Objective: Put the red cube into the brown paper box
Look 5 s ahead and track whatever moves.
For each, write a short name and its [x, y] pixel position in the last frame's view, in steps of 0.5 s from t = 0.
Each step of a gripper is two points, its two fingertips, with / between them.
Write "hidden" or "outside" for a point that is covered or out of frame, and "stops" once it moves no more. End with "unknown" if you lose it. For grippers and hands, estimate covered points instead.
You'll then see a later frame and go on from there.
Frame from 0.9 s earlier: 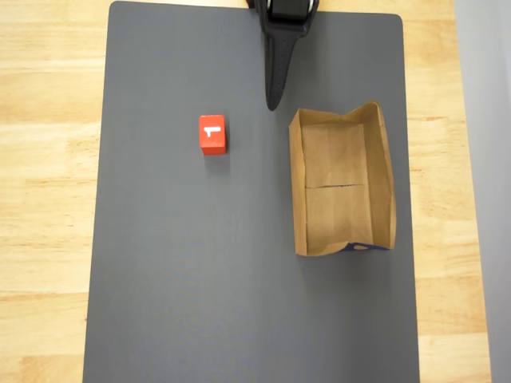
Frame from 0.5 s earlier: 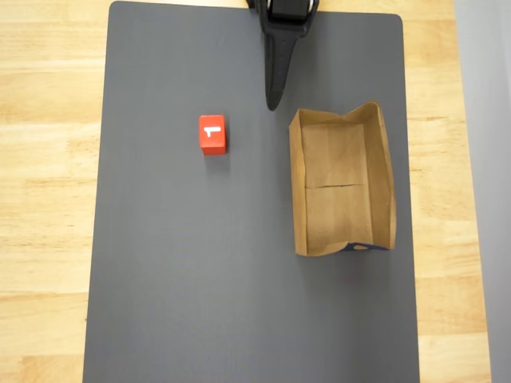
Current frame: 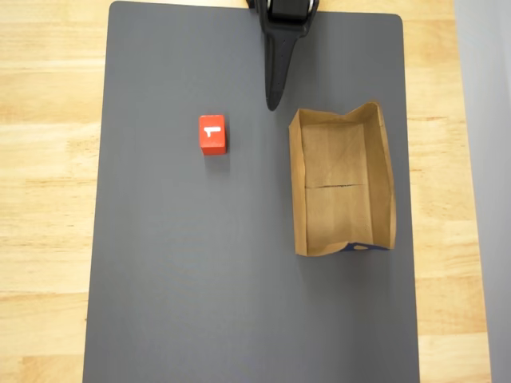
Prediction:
black robot gripper: [272, 109]/[271, 105] [272, 109]/[271, 105] [272, 109]/[271, 105] [272, 109]/[271, 105] [272, 109]/[271, 105] [271, 111]/[270, 105] [266, 118]/[264, 106] [248, 112]/[244, 92] [213, 110]/[216, 88] [213, 129]/[215, 100] [213, 148]/[214, 113]

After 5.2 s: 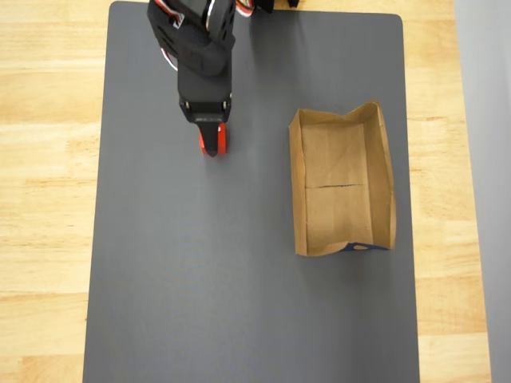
red cube: [212, 134] [209, 141] [206, 148] [203, 155] [244, 150] [303, 145] [335, 165] [350, 179] [353, 167] [356, 156] [356, 156]
black robot gripper: [212, 156]/[214, 118] [209, 162]/[211, 127] [205, 168]/[208, 136] [202, 174]/[204, 145] [249, 164]/[240, 132] [313, 156]/[293, 125] [342, 177]/[322, 144] [354, 184]/[327, 155] [305, 141]/[292, 126] [268, 107]/[266, 102] [274, 107]/[272, 102]

